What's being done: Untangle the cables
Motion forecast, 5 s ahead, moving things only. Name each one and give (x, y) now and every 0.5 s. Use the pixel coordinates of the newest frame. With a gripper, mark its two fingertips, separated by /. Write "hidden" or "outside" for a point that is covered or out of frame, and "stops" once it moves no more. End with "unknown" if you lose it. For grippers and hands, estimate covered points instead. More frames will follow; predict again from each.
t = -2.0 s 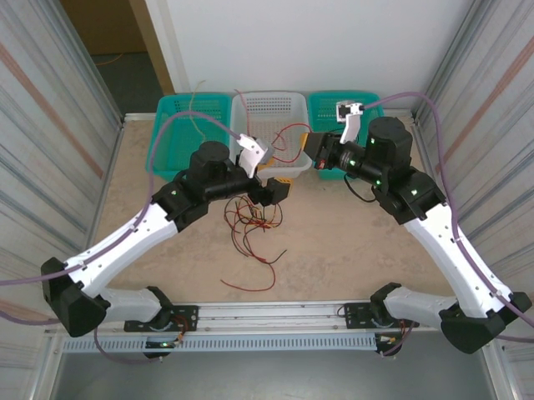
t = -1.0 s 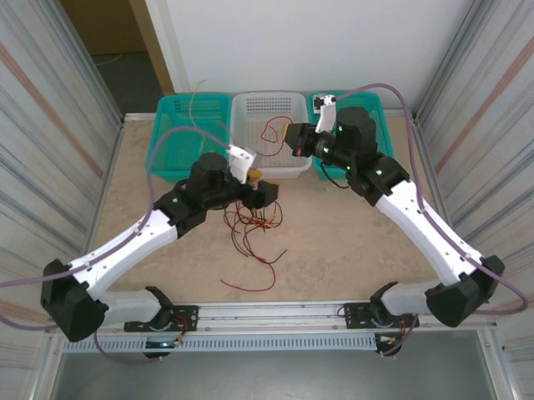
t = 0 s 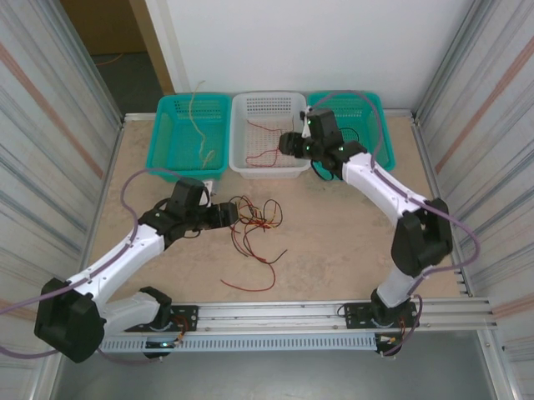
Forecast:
black cable: (260, 218) (260, 218) (259, 217) (259, 217) (259, 217) (259, 217) (274, 211) (306, 194) (324, 179) (330, 169) (335, 160)
black cable: (255, 237) (255, 237) (253, 236) (253, 236) (253, 236) (253, 236) (240, 230) (231, 227) (238, 222) (250, 211) (262, 200)
black cable: (239, 213) (239, 213) (239, 213) (239, 213) (239, 213) (238, 213) (231, 214) (227, 216) stops
robot's left gripper: (220, 216)/(237, 214) (227, 221)/(241, 216) (232, 218)/(245, 213) (241, 219)/(252, 214) (250, 213)/(256, 209) (254, 212)/(255, 211) (234, 224)/(235, 224) (226, 231)/(226, 231) (258, 208)/(258, 208) (264, 200)/(264, 200) (271, 191)/(271, 191)
robot's right gripper: (282, 143)/(296, 144) (261, 210)/(277, 208) (259, 217)/(270, 217) (263, 208)/(269, 208) (262, 209)/(263, 210) (261, 209)/(261, 209) (277, 190)/(278, 190) (334, 162)/(335, 162) (345, 146)/(346, 147) (364, 121)/(365, 121) (354, 110)/(366, 121)

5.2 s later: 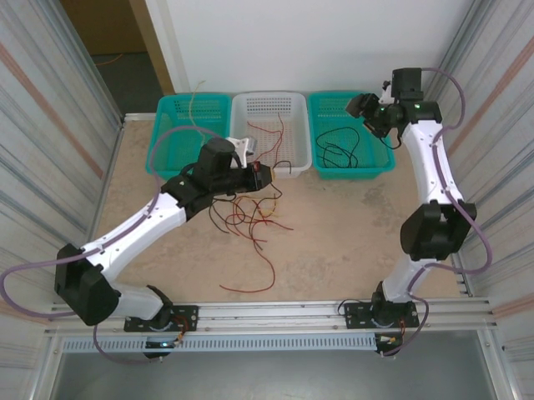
black cable: (267, 196) (274, 198) (275, 181) (270, 185) (266, 189) (261, 165) (260, 135) (271, 126) (280, 137) (277, 152) (271, 163)
red cable: (259, 256) (264, 252) (270, 251) stops
robot's left gripper: (274, 176)/(274, 176) (276, 172)/(276, 172) (269, 161)/(270, 161) (262, 161)/(262, 161) (263, 167)/(264, 167) (252, 146)/(252, 146) (255, 95)/(255, 95) (260, 95)/(260, 95) (277, 109)/(277, 109) (276, 128)/(276, 127) (273, 127)/(273, 127)
robot's right gripper: (349, 111)/(363, 123) (295, 173)/(312, 178) (265, 183)/(283, 184) (269, 180)/(290, 178) (262, 181)/(282, 177) (262, 181)/(282, 178) (305, 185)/(325, 187) (310, 185)/(331, 188) (283, 139)/(303, 136) (273, 150)/(293, 144) (272, 152)/(273, 152)

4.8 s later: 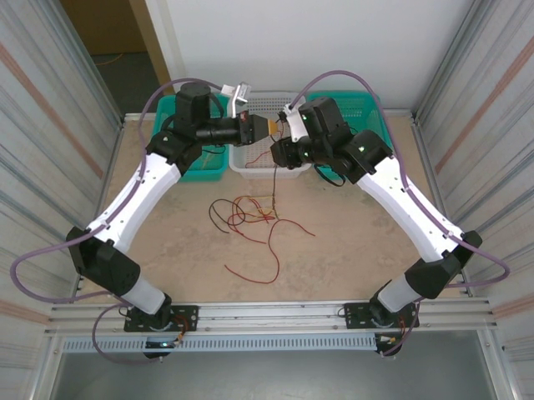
black cable: (276, 159) (264, 169) (318, 135) (354, 147) (347, 146) stops
red cable: (270, 251) (270, 251) (270, 251) (270, 251) (270, 251) (270, 251) (270, 251) (275, 249) (287, 229) (288, 217) (286, 211)
robot's left gripper: (276, 129)/(276, 129) (255, 132)/(261, 133) (220, 161)/(239, 160) (212, 223)/(231, 223) (258, 246)/(274, 251) (270, 245)/(281, 248) (265, 244)/(277, 247) (275, 245)/(275, 245) (290, 211)/(291, 211) stops
robot's right gripper: (274, 151)/(283, 147) (270, 155)/(271, 155) (337, 108)/(337, 108) (350, 113)/(364, 119) (324, 171)/(342, 175) (331, 195)/(349, 200) (331, 195)/(347, 199) (337, 193)/(351, 197) (312, 183)/(334, 187) (294, 175)/(309, 181) (297, 173)/(298, 173)

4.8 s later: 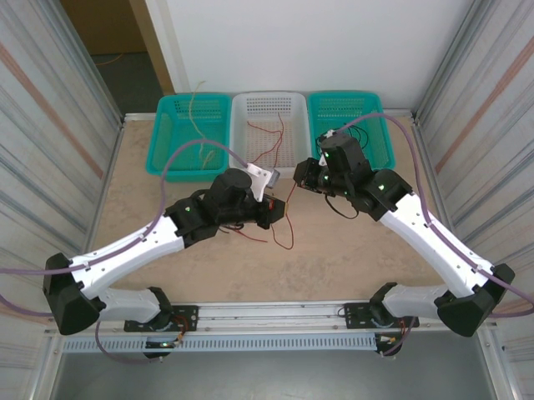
red cable: (287, 217) (284, 202) (282, 190) (280, 188) (277, 171) (273, 154) (271, 143) stops
yellow cable: (258, 206) (258, 206) (258, 206) (258, 206) (258, 206) (258, 206) (258, 206) (257, 207) (256, 202) (259, 192) (260, 190)
red cable: (249, 217) (249, 217) (249, 217) (249, 217) (249, 217) (249, 217) (249, 217) (249, 215) (252, 208) (257, 199) (256, 196)
black cable: (226, 216) (226, 216) (226, 216) (226, 216) (226, 216) (226, 216) (226, 216) (225, 215) (226, 212) (233, 207) (240, 206)
robot's left gripper: (287, 207)/(288, 207) (289, 208)/(292, 210) (287, 206)/(294, 210) (285, 195)/(285, 195) (268, 122)/(269, 122) (262, 129)/(278, 126) (230, 180)/(245, 180) (212, 223)/(227, 220) (215, 221)/(230, 217) (229, 196)/(242, 192) (251, 193)/(260, 189)
robot's right gripper: (297, 172)/(299, 173) (292, 170)/(292, 170) (285, 146)/(285, 146) (295, 143)/(307, 149) (316, 179)/(331, 188) (309, 189)/(326, 197) (274, 201)/(291, 202) (266, 213)/(280, 211) (279, 208)/(279, 208) (287, 194)/(288, 194) (282, 195)/(282, 195)

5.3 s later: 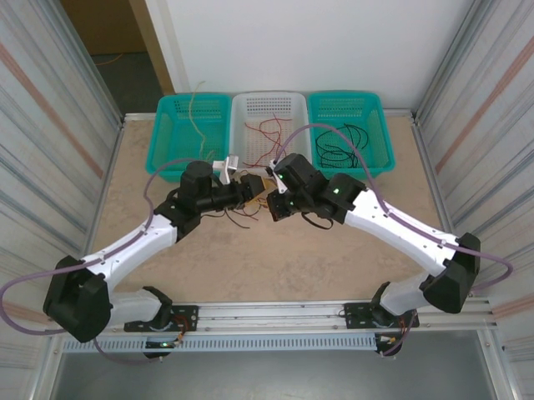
yellow cable: (259, 193) (252, 197) (253, 194) (251, 194) (253, 191) (255, 202) (227, 189) (199, 150) (190, 127) (189, 146) (186, 160)
robot's left gripper: (262, 193)/(269, 186) (265, 190)/(265, 190) (263, 187)/(263, 187) (263, 185)/(263, 184) (253, 192)/(253, 191) (241, 220)/(241, 221) (227, 205)/(228, 205) (196, 146)/(197, 145) (184, 111)/(187, 106) (190, 133)/(203, 113) (188, 156)/(211, 143)
robot's right gripper: (271, 202)/(272, 202) (263, 207)/(272, 203) (281, 192)/(297, 191) (263, 196)/(275, 196) (290, 189)/(290, 189) (315, 179)/(316, 179) (321, 176)/(339, 175) (317, 183)/(336, 184) (292, 200)/(310, 198) (288, 197)/(306, 195) (273, 192)/(290, 191)

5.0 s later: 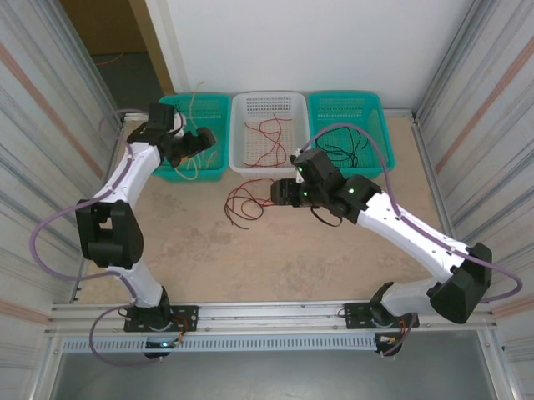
yellow cable: (186, 160) (182, 152) (180, 150) stops
red cable: (255, 198) (255, 198) (255, 198) (255, 198) (255, 198) (255, 198) (255, 198) (255, 198) (255, 199) (258, 208) (266, 215)
robot's left gripper: (188, 155)/(211, 142) (186, 138)/(199, 119) (186, 136)/(200, 120) (219, 215)/(236, 214) (217, 227)/(232, 225) (218, 227)/(232, 225) (218, 227)/(232, 225) (219, 226)/(232, 224) (220, 225)/(233, 224) (222, 224)/(235, 222) (246, 212)/(263, 218)
robot's right gripper: (274, 192)/(291, 191) (203, 162)/(218, 164) (225, 177)/(239, 180) (286, 193)/(299, 197) (279, 197)/(290, 200) (277, 193)/(290, 197) (276, 190)/(283, 192) (282, 198)/(291, 201) (282, 195)/(284, 196) (280, 192)/(281, 192) (285, 173)/(286, 173)

